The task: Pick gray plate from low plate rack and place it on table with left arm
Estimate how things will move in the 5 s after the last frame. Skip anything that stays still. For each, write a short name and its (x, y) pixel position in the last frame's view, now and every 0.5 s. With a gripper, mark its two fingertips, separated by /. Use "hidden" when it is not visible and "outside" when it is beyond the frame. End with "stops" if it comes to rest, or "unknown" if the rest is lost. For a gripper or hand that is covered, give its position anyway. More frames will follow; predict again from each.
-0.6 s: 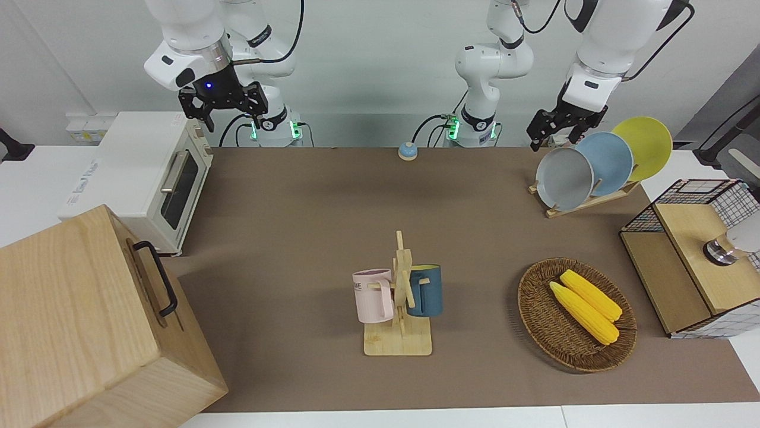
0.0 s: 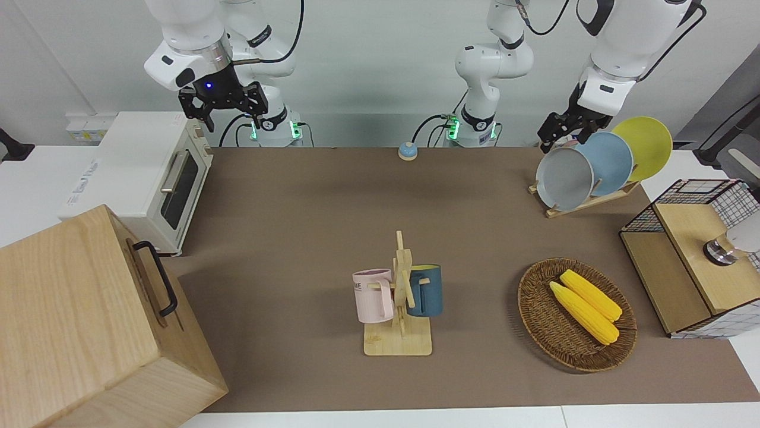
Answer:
gray plate: (564, 178) (564, 178) (564, 178) (564, 178) (564, 178) (564, 178) (566, 178) (564, 174) (560, 168) (532, 174) (510, 184)
robot's left gripper: (546, 150)/(579, 141) (545, 151)/(579, 142) (550, 156)/(586, 146) (562, 154)/(598, 143) (567, 158)/(601, 146) (566, 169)/(595, 160) (580, 167)/(588, 164) (589, 163)/(594, 161) (585, 152)/(589, 150) (552, 158)/(557, 157) (528, 171)/(532, 170)

